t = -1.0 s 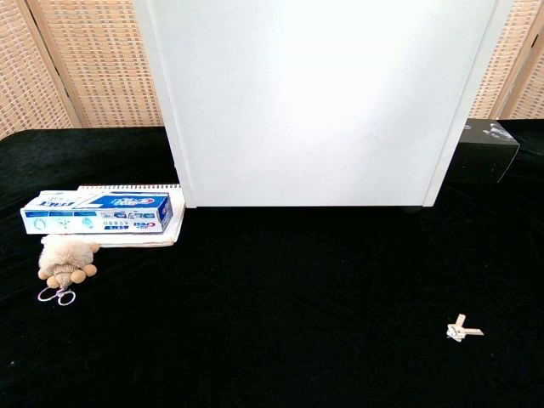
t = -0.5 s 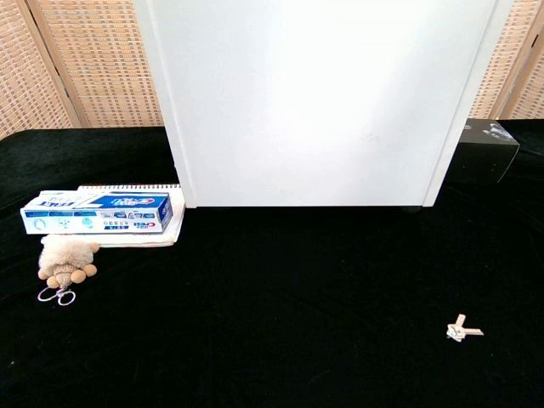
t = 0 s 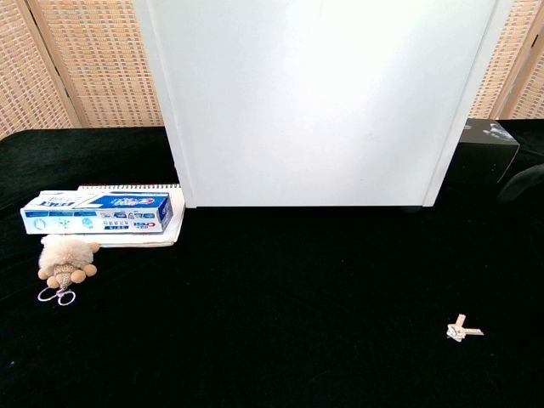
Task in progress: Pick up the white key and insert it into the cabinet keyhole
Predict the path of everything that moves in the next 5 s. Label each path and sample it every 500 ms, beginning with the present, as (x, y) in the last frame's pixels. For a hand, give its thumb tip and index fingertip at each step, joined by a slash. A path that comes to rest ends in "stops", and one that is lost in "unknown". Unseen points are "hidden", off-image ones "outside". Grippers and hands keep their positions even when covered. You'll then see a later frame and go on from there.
small silver keys on a ring: (462, 329) (462, 329) (462, 329) (462, 329) (461, 330) (457, 328) (443, 317) (424, 257) (400, 143) (358, 52) (317, 10)
right robot hand: (542, 242)/(502, 198) (469, 322)/(434, 284) (461, 339)/(438, 315) (461, 345)/(446, 332) (459, 339)/(450, 331) (456, 334)/(449, 327) (450, 315)/(444, 309) (436, 250)/(428, 245) (410, 121)/(402, 119) (367, 24)/(359, 20) outside

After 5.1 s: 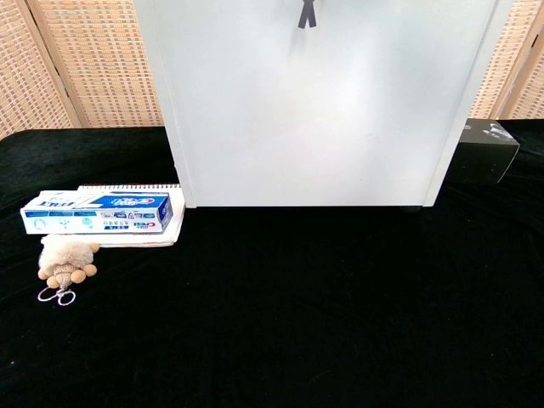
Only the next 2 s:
small silver keys on a ring: (309, 3) (313, 3) (327, 3) (327, 9) (324, 17)

